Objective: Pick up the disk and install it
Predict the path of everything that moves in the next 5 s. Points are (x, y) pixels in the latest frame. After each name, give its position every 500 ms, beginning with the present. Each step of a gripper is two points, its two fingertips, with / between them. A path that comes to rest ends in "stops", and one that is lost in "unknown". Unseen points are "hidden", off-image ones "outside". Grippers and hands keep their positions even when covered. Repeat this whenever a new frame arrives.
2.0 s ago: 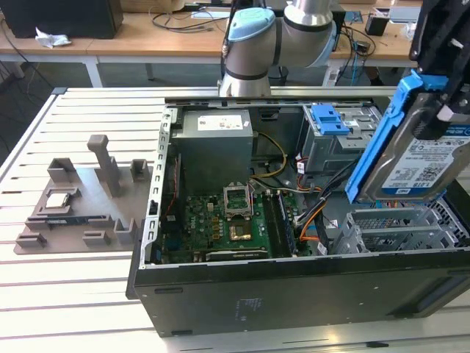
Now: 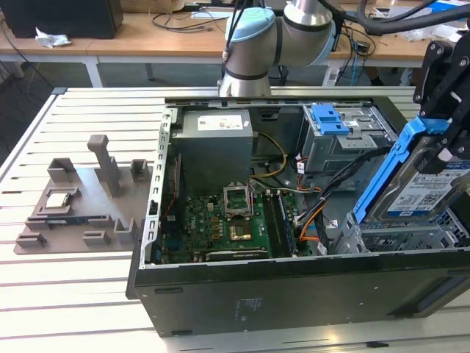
hard disk in blue caddy: (423, 172) (417, 183) (414, 191) (409, 199) (388, 229) (383, 235) stops
black robot gripper: (427, 172)/(424, 162) (419, 183)/(415, 173) (413, 191)/(410, 180) (412, 193)/(407, 181) (411, 193)/(400, 173) (408, 190)/(401, 178) (406, 188)/(404, 182) (412, 186)/(409, 180) (419, 187)/(416, 182) (425, 188)/(422, 182) (428, 189)/(425, 182)

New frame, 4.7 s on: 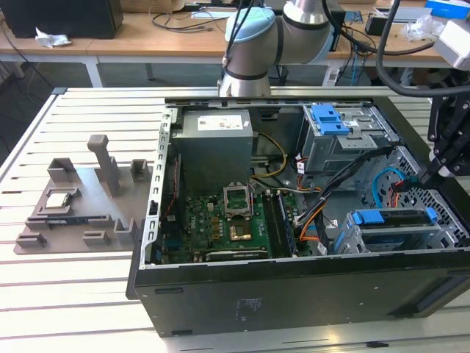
black robot gripper: (427, 188)/(424, 182) (429, 189)/(425, 182) (432, 190)/(424, 179) (436, 193)/(422, 174) (431, 193)/(418, 175) (425, 193)/(414, 176) (421, 192)/(411, 178) (419, 192)/(412, 181) (416, 191)/(413, 185) (416, 197)/(413, 191) (416, 204)/(412, 198)

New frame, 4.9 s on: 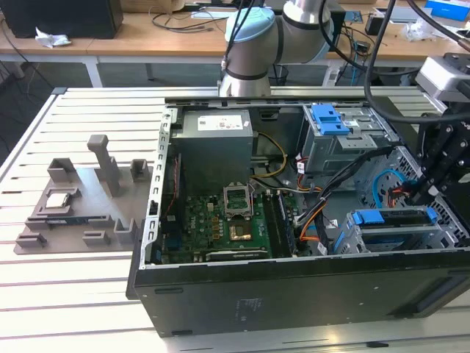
black robot gripper: (416, 203)/(413, 197) (415, 206)/(411, 200) (413, 208)/(410, 203) (412, 211)/(408, 205) (410, 213)/(406, 207) (409, 215)/(405, 209) (414, 206)/(410, 201) (421, 195)/(417, 190) (426, 188)/(422, 183) stops

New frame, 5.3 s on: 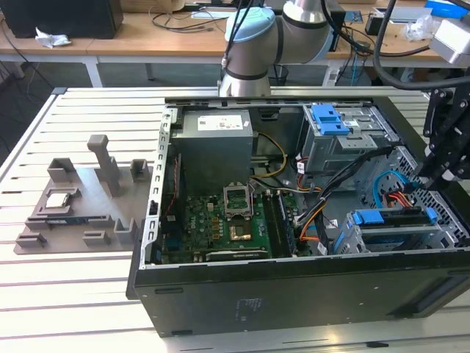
black robot gripper: (434, 190)/(420, 175) (421, 194)/(411, 182) (417, 195)/(411, 186) (413, 198)/(409, 190) (411, 202)/(407, 195) (408, 205)/(405, 199) (406, 208)/(403, 202) (405, 211)/(401, 205) (403, 213)/(400, 207) (402, 214)/(399, 208) (406, 217)/(402, 211)

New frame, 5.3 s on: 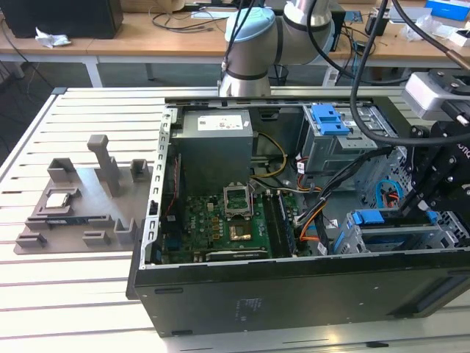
black robot gripper: (408, 218)/(404, 213) (405, 219)/(401, 213) (403, 217)/(399, 211) (402, 216)/(398, 210) (402, 216)/(398, 210) (400, 216)/(397, 210) (399, 216)/(396, 210) (398, 215)/(394, 210) (397, 216)/(394, 210) (397, 218)/(394, 213) (414, 199)/(408, 191)

